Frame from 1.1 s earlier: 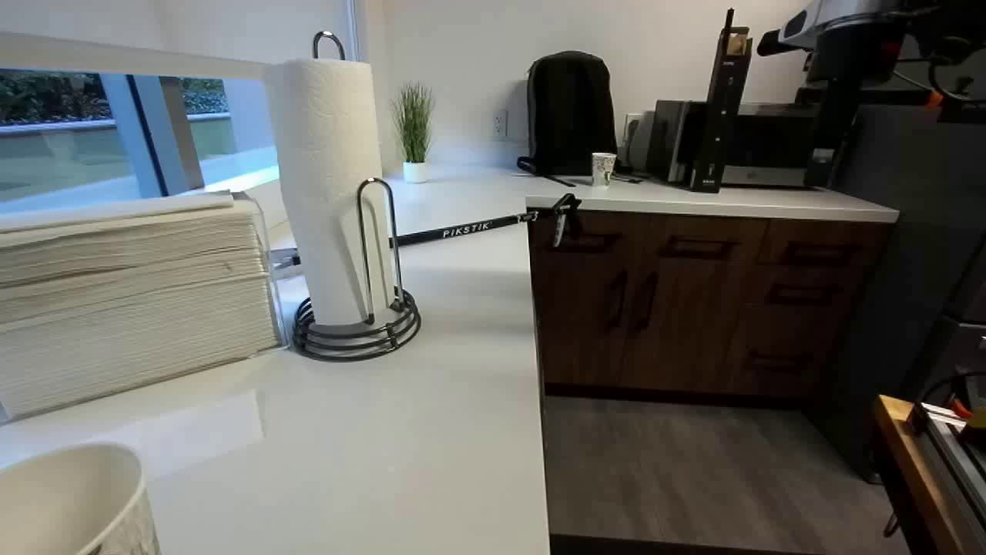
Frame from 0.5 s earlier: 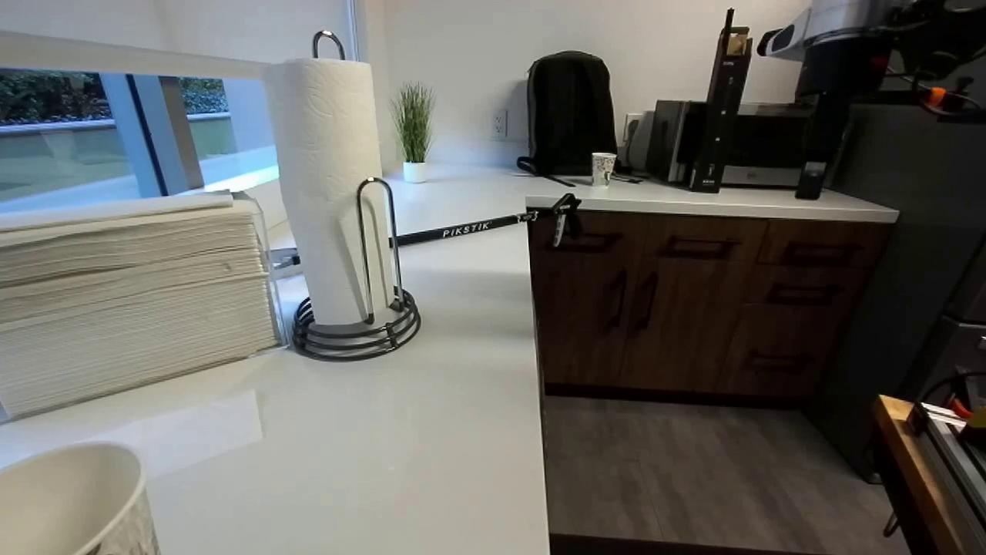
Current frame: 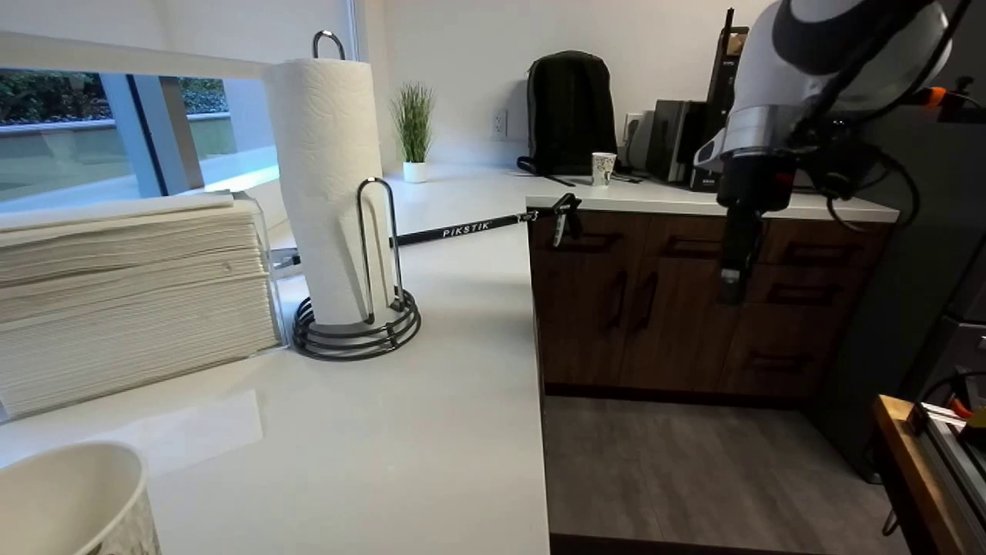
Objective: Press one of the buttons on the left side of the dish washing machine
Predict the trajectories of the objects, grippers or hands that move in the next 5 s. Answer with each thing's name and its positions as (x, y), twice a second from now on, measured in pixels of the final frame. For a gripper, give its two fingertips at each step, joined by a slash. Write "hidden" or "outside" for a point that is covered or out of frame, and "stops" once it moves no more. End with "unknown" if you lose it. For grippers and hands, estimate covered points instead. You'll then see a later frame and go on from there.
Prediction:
gripper: (733, 304)/(728, 304) (660, 328)/(658, 323) (632, 383)/(632, 382) (620, 389)/(620, 389) (600, 395)/(600, 394) (586, 407)/(586, 406) (566, 408)/(566, 408) (562, 412)/(562, 412) (555, 411)/(555, 410) (553, 410)/(553, 410) (554, 421)/(554, 420)

